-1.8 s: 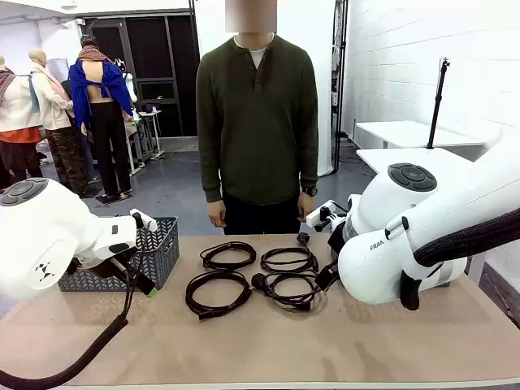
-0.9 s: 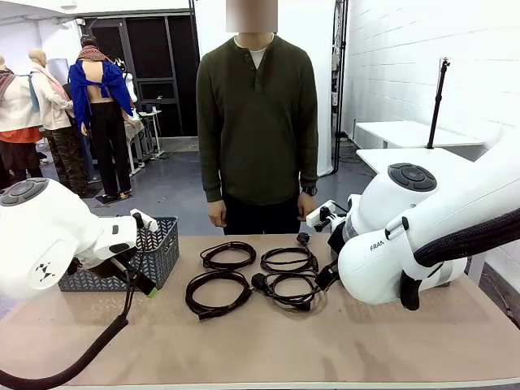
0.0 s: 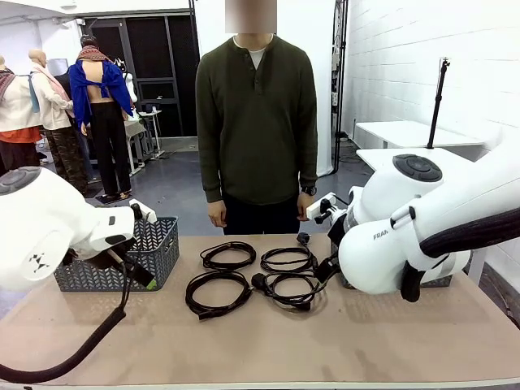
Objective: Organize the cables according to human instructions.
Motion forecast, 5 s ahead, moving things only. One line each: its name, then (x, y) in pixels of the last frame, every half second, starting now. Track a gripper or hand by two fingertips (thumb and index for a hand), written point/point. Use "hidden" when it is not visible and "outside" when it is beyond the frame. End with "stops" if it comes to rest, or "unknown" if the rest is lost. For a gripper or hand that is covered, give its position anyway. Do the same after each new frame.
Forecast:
hand on the left: (223, 220)/(224, 226) (223, 220)/(224, 226) (223, 221)/(224, 226) (223, 221)/(225, 227) (224, 222)/(226, 227) (227, 220)/(229, 226) (233, 217)/(234, 223) (236, 215)/(237, 221) (229, 217)/(231, 222) (223, 218)/(225, 224) (218, 220)/(219, 226)
hand on the right: (299, 214)/(297, 219) (300, 214)/(297, 219) (300, 214)/(298, 219) (300, 215)/(299, 220) (314, 214)/(316, 220) (344, 208)/(358, 210) (358, 207)/(380, 208) stops
robot's left gripper: (152, 286)/(128, 269) (148, 269)/(131, 248) (125, 251)/(116, 231) (123, 245)/(116, 226) stops
robot's right gripper: (347, 262)/(321, 281) (350, 242)/(327, 261) (361, 227)/(344, 246) (361, 223)/(346, 241) (364, 223)/(348, 241) (364, 223)/(348, 241) (364, 223)/(348, 241) (364, 223)/(348, 241) (364, 223)/(348, 241) (355, 227)/(338, 246) (324, 242)/(306, 261)

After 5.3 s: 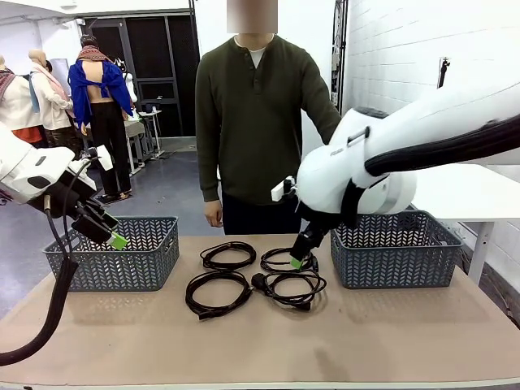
robot's right gripper: (313, 246)/(295, 265) (308, 249)/(290, 269) (307, 249)/(289, 269) (296, 262)/(278, 281) (292, 278)/(273, 295) (290, 286)/(271, 302) (289, 290)/(270, 305) (287, 293)/(270, 309) (285, 297)/(271, 310) (280, 300)/(275, 305) (276, 304)/(272, 306)

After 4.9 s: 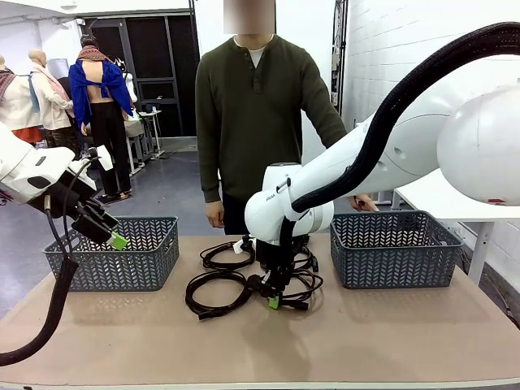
coiled black power cable with large plug: (288, 290) (284, 274) (295, 244) (302, 226) (306, 220) (323, 206) (363, 194) (389, 201) (391, 211) (391, 213) (390, 216)
hand on the right: (357, 209)/(379, 211) (340, 209)/(349, 211) (314, 212)/(318, 216) (302, 214)/(302, 219) stops
robot's right gripper: (277, 303)/(274, 306) (276, 289)/(273, 292) (294, 258)/(293, 261) (309, 233)/(310, 236) (308, 235)/(308, 239) (328, 218)/(329, 221) (369, 206)/(370, 209) (393, 212)/(394, 216) (395, 223)/(396, 227) stops

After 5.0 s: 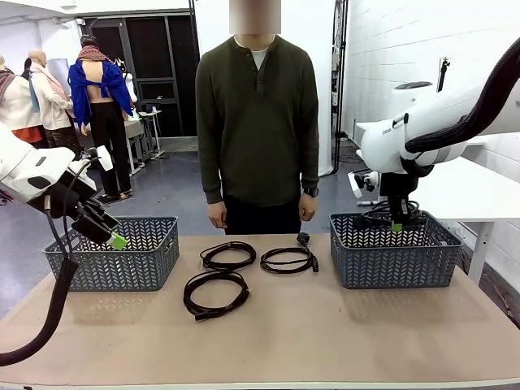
coiled black power cable with large plug: (390, 216) (388, 221) (392, 242) (392, 265) stops
robot's right gripper: (394, 227)/(395, 230) (392, 231)/(393, 234) (388, 233)/(390, 238) (387, 223)/(392, 237) (385, 216)/(392, 234) (384, 216)/(392, 234) (376, 211)/(379, 229) (358, 215)/(355, 235) (343, 226)/(337, 248) (336, 231)/(332, 253) (335, 232)/(331, 254)

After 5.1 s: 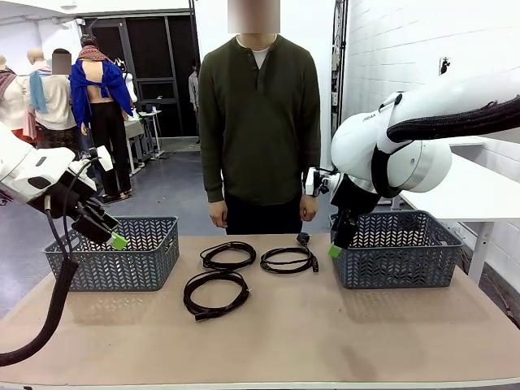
hand on the left: (225, 220)/(227, 226) (201, 220)/(196, 229) (154, 203)/(138, 206) (158, 208)/(139, 214) stops
hand on the right: (302, 215)/(301, 220) (303, 215)/(302, 220) (303, 216)/(303, 221) (314, 214)/(314, 219) (323, 213)/(323, 218) (313, 214)/(313, 219) (303, 216)/(302, 221) stops
robot's left gripper: (123, 245)/(116, 226) (123, 245)/(116, 226) (123, 245)/(116, 226) (123, 245)/(116, 226) (123, 245)/(116, 226) (123, 245)/(116, 226) (149, 261)/(145, 239) (187, 273)/(183, 249) (191, 277)/(187, 253) (192, 277)/(188, 253) (198, 282)/(194, 258)

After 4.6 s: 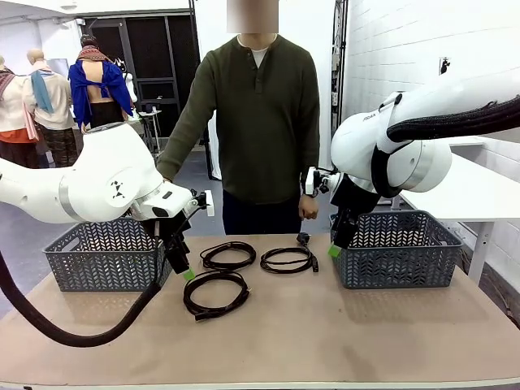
robot's left gripper: (192, 277)/(188, 253) (202, 285)/(198, 260) (219, 300)/(214, 274) (231, 308)/(226, 285) (229, 312)/(226, 290) (229, 317)/(226, 295) (232, 318)/(227, 296) (234, 321)/(229, 300) (233, 315)/(230, 303) (232, 310)/(231, 307) (224, 303)/(223, 300)

